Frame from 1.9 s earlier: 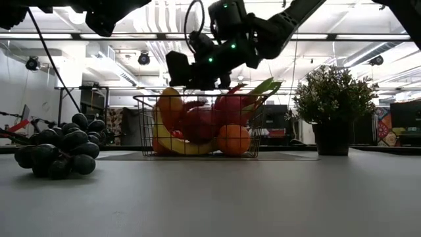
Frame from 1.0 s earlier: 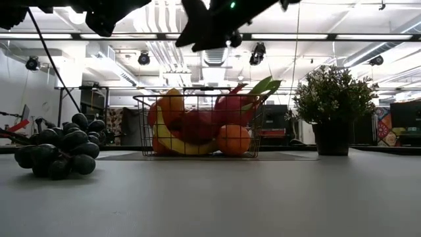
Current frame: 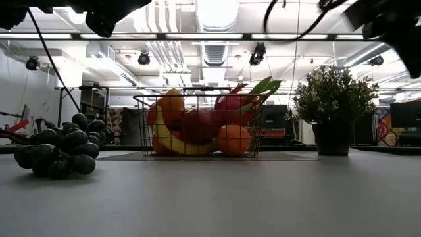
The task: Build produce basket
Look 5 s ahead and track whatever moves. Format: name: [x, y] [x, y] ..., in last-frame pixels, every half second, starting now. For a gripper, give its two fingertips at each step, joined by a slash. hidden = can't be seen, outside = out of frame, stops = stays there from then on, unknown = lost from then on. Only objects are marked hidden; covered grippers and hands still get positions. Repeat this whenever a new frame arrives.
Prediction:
yellow banana: hidden hidden hidden hidden [271, 54] [216, 60] [209, 94] [200, 113] stops
robot's left gripper: outside outside outside outside outside outside outside outside outside [147, 57]/[149, 14] [72, 106]/[100, 93]
robot's right gripper: outside outside outside outside [226, 7]/[234, 11] [212, 47]/[220, 53] [208, 68]/[220, 70] [201, 63]/[218, 65] [203, 40]/[209, 43] [265, 58]/[249, 57] [272, 70]/[255, 67]

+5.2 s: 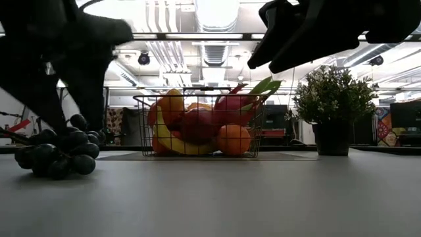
bunch of dark grapes: [63, 149] [54, 152] [81, 133] [109, 113] [176, 54] [197, 68] [195, 81] [191, 98] [189, 105] stops
robot's left gripper: [68, 127]/[98, 122] [63, 150]/[88, 151] [72, 146]/[79, 147] [106, 88]/[108, 86] [169, 14]/[171, 11] [197, 46]/[199, 46] [192, 68]/[193, 68] [189, 68]/[195, 68] [169, 37]/[171, 32] outside [105, 20]/[97, 14]
robot's right gripper: [272, 70]/[255, 67] [272, 70]/[255, 67] [272, 70]/[255, 68] [282, 80]/[263, 78] [293, 88]/[272, 84] [297, 53]/[278, 57] [298, 41]/[280, 48] [297, 49]/[279, 55] [307, 62]/[287, 63] [275, 27]/[266, 29] [312, 27]/[305, 29]

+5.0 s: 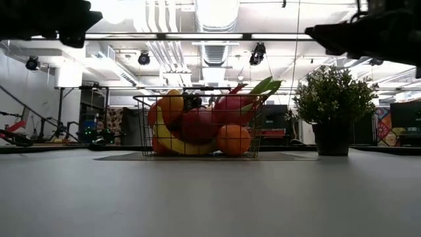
robot's left gripper: [105, 20]/[97, 14] [100, 45]/[91, 40] [102, 61]/[93, 56] [102, 72]/[93, 69] [102, 80]/[93, 78] [102, 87]/[93, 85] [102, 91]/[92, 90] [101, 96]/[92, 95] [100, 102]/[90, 102] [99, 110]/[89, 111] [97, 121]/[86, 123]
robot's right gripper: [312, 27]/[305, 29] [324, 16]/[320, 18] outside [335, 16]/[337, 23] [328, 58]/[326, 59] [332, 58]/[327, 65] [330, 65]/[326, 71] stops

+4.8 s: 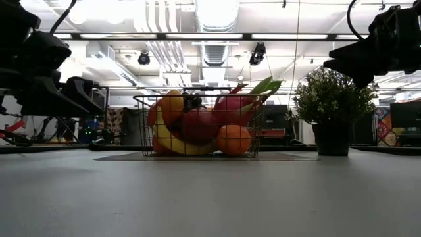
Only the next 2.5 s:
robot's left gripper: [98, 116]/[87, 117] [94, 130]/[83, 134] [89, 146]/[76, 151] [83, 159]/[70, 166] [89, 152]/[77, 158] [92, 149]/[80, 154]

